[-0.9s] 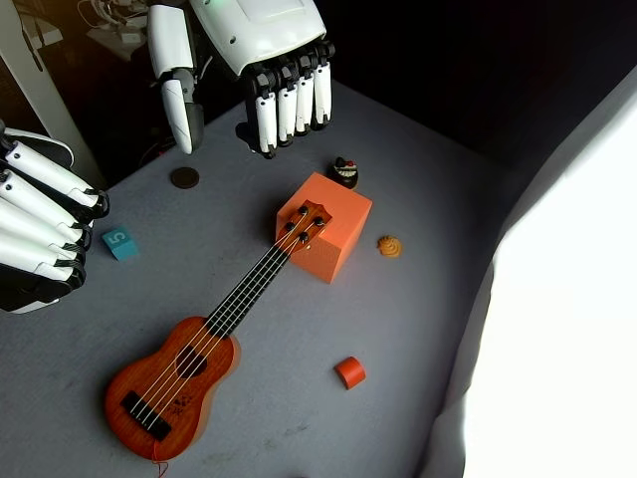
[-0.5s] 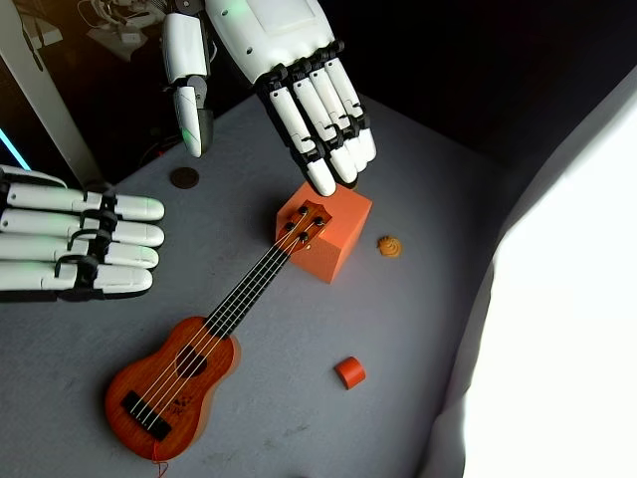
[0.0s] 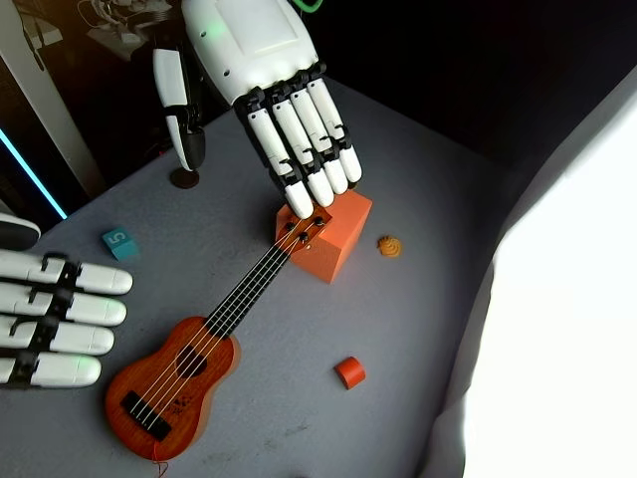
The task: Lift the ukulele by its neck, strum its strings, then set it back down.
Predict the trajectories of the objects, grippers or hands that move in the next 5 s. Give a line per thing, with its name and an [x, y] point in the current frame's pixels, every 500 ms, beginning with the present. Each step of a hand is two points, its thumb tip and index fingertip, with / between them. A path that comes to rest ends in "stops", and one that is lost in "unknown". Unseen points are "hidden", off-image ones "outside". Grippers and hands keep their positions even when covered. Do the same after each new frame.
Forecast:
small brown ukulele: [202, 350] [202, 350] [202, 350] [202, 350] [202, 350] [202, 350] [202, 350] [200, 348] [196, 345] [192, 342] [181, 333]
left robot hand: [38, 234]/[130, 282] [55, 226]/[148, 264] [61, 218]/[155, 254] [61, 217]/[153, 254] [60, 215]/[152, 254] [55, 219]/[150, 262] [52, 220]/[149, 266] [52, 220]/[148, 266] [52, 221]/[148, 265] [52, 222]/[148, 264] [49, 218]/[147, 259]
right robot hand: [191, 169]/[306, 216] [186, 198]/[267, 261] [191, 225]/[255, 294] [196, 249]/[262, 320] [202, 273]/[268, 347] [217, 284]/[274, 359] [226, 292]/[277, 367] [229, 292]/[273, 359] [231, 288]/[262, 343] [233, 285]/[251, 326] [225, 271]/[237, 312]

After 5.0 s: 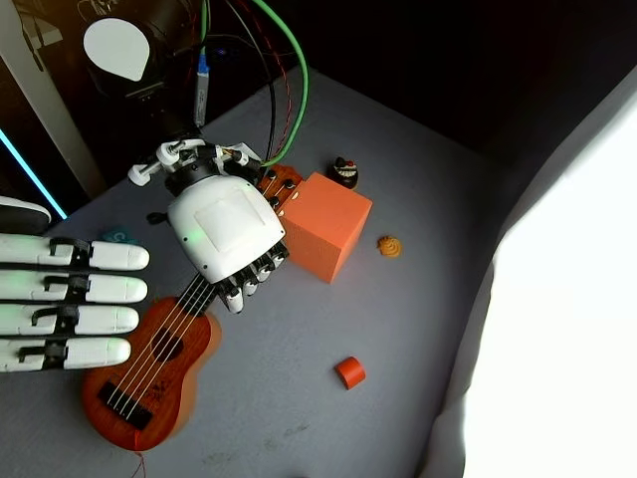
small brown ukulele: [179, 332] [147, 303] [150, 288] [154, 285] [152, 285] [150, 286] [144, 290] [142, 305] [149, 321] [155, 328] [157, 329]
left robot hand: [49, 217]/[147, 258] [40, 228]/[147, 261] [45, 228]/[151, 265] [40, 212]/[146, 248] [26, 187]/[135, 221] [13, 251]/[122, 268] [1, 266]/[114, 357] [6, 244]/[123, 344] [10, 238]/[126, 331] [12, 237]/[126, 325] [14, 232]/[129, 315]
right robot hand: [223, 269]/[236, 311] [206, 234]/[216, 280] [210, 207]/[224, 262] [212, 209]/[227, 264] [210, 210]/[226, 266] [210, 209]/[224, 266] [200, 230]/[213, 274] [194, 254]/[208, 290] [192, 272]/[220, 302] [167, 290]/[237, 320] [137, 307]/[233, 360]

